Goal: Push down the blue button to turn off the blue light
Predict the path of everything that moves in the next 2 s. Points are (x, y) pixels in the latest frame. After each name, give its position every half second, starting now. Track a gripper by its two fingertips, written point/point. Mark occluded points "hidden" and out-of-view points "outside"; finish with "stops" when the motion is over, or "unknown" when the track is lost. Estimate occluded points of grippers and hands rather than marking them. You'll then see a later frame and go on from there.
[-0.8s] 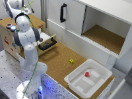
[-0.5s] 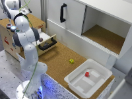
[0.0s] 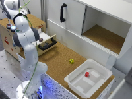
robot gripper: (9, 24)/(10, 24) (7, 24)/(8, 23) (10, 25)/(11, 25) (12, 26)/(13, 26) (13, 27)/(14, 27)

